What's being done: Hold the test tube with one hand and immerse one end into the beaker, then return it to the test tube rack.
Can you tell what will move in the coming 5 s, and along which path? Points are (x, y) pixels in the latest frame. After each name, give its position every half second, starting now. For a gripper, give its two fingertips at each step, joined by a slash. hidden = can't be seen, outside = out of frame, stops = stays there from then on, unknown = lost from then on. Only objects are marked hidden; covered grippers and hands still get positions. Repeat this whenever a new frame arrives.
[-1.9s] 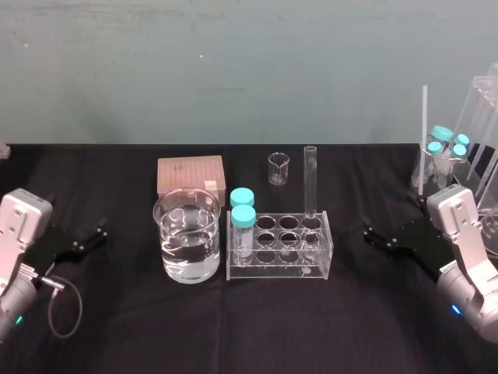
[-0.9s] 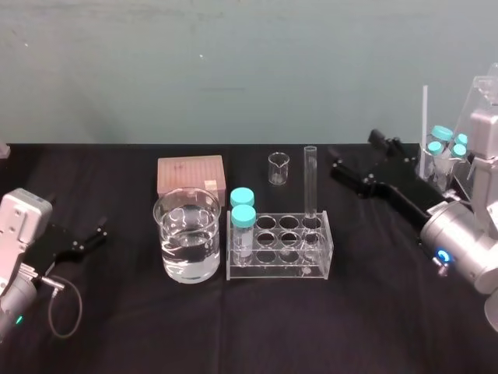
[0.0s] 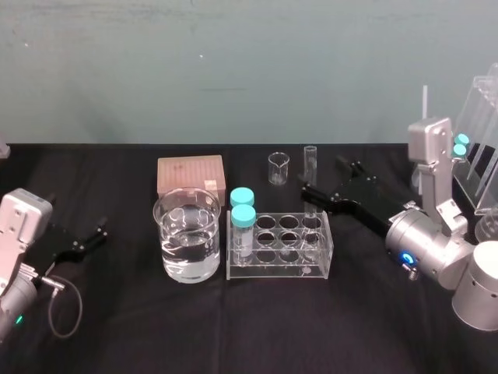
glass test tube: (310, 199) (310, 199) (310, 199) (310, 199) (310, 199) (310, 199) (311, 198) (312, 189) (315, 164) (329, 104) (336, 87)
robot's right gripper: (296, 176)/(333, 160) (287, 178)/(323, 162) (285, 183)/(321, 167) (284, 183)/(320, 166) (291, 179)/(313, 169) (299, 177)/(308, 173) (299, 177)/(308, 173) (301, 166)/(310, 161) (304, 146)/(313, 142) (320, 71)/(330, 66) (329, 57)/(340, 52)

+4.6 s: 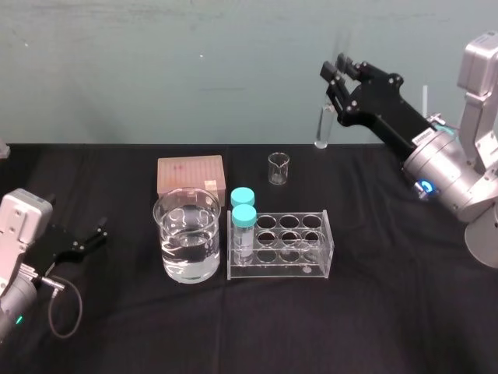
glass test tube: (332, 90) (337, 86) (334, 90) (333, 92) (332, 94) (332, 97) (328, 98) (259, 98) (193, 127) (183, 164) (183, 183)
robot's right gripper: (324, 63)/(334, 57) (329, 59)/(339, 53) (326, 62)/(336, 57) (324, 65)/(334, 60) (324, 67)/(334, 63) (324, 70)/(334, 65) (323, 71)/(333, 66) (251, 71)/(260, 64) (175, 108)/(183, 99) (166, 139)/(174, 131) (165, 158)/(172, 150)

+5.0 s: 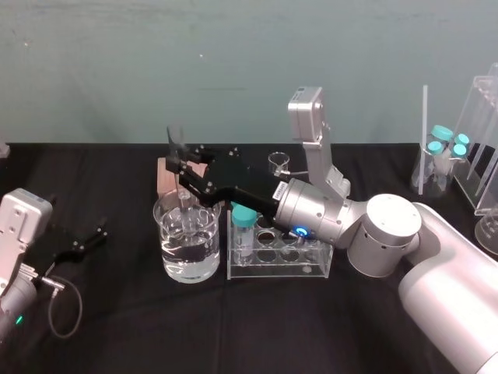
glass test tube: (183, 183) (185, 193) (187, 197) stops
robot's right gripper: (165, 158)/(172, 150) (168, 168)/(175, 160) (171, 173)/(178, 165) (172, 175)/(179, 168) (174, 176)/(181, 168) (173, 176)/(180, 169) (174, 178)/(181, 171) (174, 179)/(181, 172) (174, 178)/(181, 171) stops

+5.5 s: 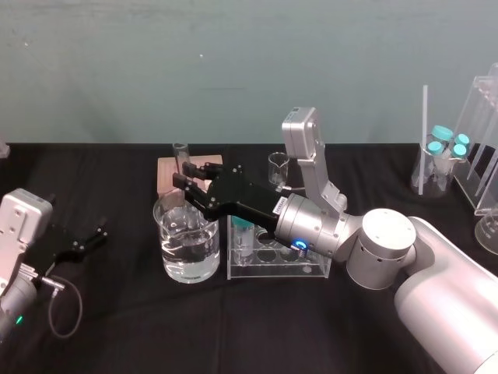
glass test tube: (188, 199) (188, 199) (188, 196) (189, 155) (243, 100) (311, 107) (327, 150) (327, 166) (320, 170) (316, 174) (316, 178)
robot's right gripper: (172, 175)/(179, 168) (173, 176)/(180, 168) (173, 175)/(180, 168) (172, 135)/(179, 127) (215, 59)/(224, 51) (305, 83)/(315, 77) (319, 131)/(329, 126) (319, 143)/(329, 138) (309, 146)/(319, 141) (305, 150)/(314, 145) (305, 154)/(314, 149)

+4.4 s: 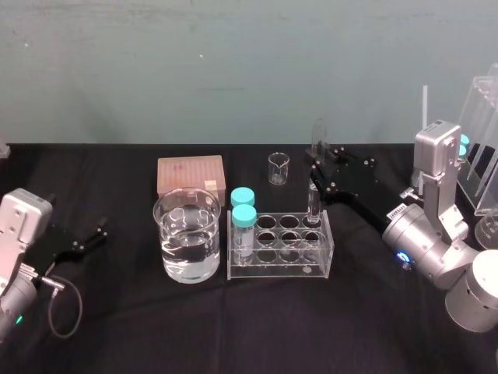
glass test tube: (316, 173) (316, 176) (317, 186) (317, 191) (316, 196) (315, 201) (314, 202) (312, 203) (310, 204) (307, 205) (304, 206)
robot's right gripper: (306, 149)/(315, 144) (305, 153)/(314, 148) (307, 163)/(316, 157) (307, 166)/(316, 161) (306, 171)/(315, 166) (306, 177)/(314, 172) (305, 177)/(313, 172) (301, 180)/(309, 175) (301, 181)/(309, 176) (291, 184)/(316, 170) (287, 183)/(324, 161)

